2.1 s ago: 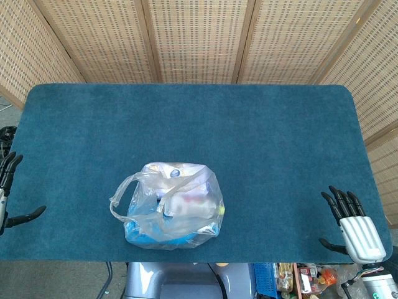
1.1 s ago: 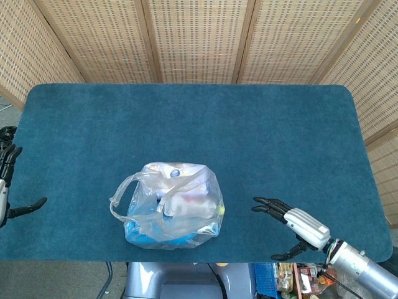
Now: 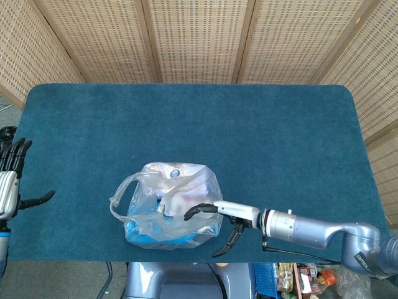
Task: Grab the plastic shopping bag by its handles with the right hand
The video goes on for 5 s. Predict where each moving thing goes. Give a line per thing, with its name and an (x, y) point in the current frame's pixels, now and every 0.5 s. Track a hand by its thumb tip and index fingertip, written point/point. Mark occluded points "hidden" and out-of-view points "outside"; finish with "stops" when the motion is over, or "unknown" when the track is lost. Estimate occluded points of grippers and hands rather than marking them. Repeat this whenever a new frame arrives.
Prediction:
left robot hand: (55, 191)/(32, 141) (52, 189)/(28, 139) (51, 189)/(27, 139) (53, 189)/(29, 139) (55, 188)/(34, 138) (85, 191)/(91, 146) (121, 204)/(136, 175) (138, 204)/(150, 187) (140, 200)/(149, 188) (143, 196)/(150, 186) (153, 181)/(152, 176)
right robot hand: (212, 256)/(185, 219) (186, 250)/(161, 213) (170, 242)/(147, 205) (169, 231)/(152, 196) (176, 217)/(173, 183) (192, 208)/(185, 177) (196, 208)/(187, 179) (196, 210)/(184, 185) (194, 212)/(182, 187) (192, 214)/(181, 188) (191, 215)/(180, 189)

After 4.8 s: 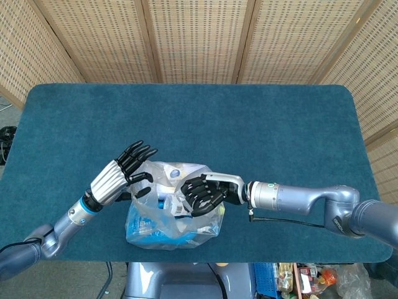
left robot hand: (150, 188)/(152, 181) (158, 170)/(152, 168) (161, 169)/(159, 149) (165, 169)/(168, 138) (165, 169)/(172, 139) (163, 171)/(168, 141) (164, 174)/(170, 144) (168, 176)/(177, 145) (171, 175)/(183, 142) (172, 173)/(182, 140) (170, 171)/(180, 135)
right robot hand: (192, 214)/(181, 189) (188, 216)/(178, 191) (185, 208)/(175, 187) (178, 202)/(171, 185) (172, 203)/(167, 186) (165, 209)/(163, 188) (158, 202)/(157, 183) (154, 199)/(152, 184) (152, 198)/(146, 189) (151, 194)/(142, 189) (152, 191)/(142, 185)

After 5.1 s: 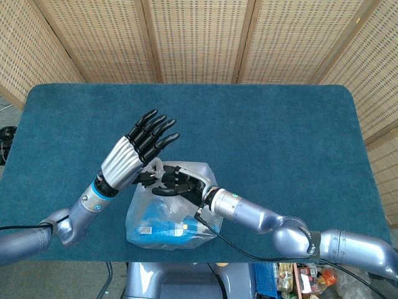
left robot hand: (170, 171)/(179, 135) (173, 166)/(182, 130) (178, 161)/(185, 121) (184, 158)/(192, 116) (186, 154)/(193, 110) (180, 154)/(188, 108) (166, 149)/(172, 100) (161, 162)/(168, 108) (140, 153)/(142, 97) (94, 140)/(82, 83) (65, 150)/(44, 94)
right robot hand: (152, 191)/(142, 184) (144, 183)/(136, 179) (147, 187)/(137, 179) (148, 188)/(136, 181) (151, 188)/(144, 184) (155, 186)/(154, 183) (157, 185)/(159, 182) (158, 183)/(160, 180) (158, 183)/(160, 178) (152, 188)/(158, 178) (155, 167)/(161, 162)

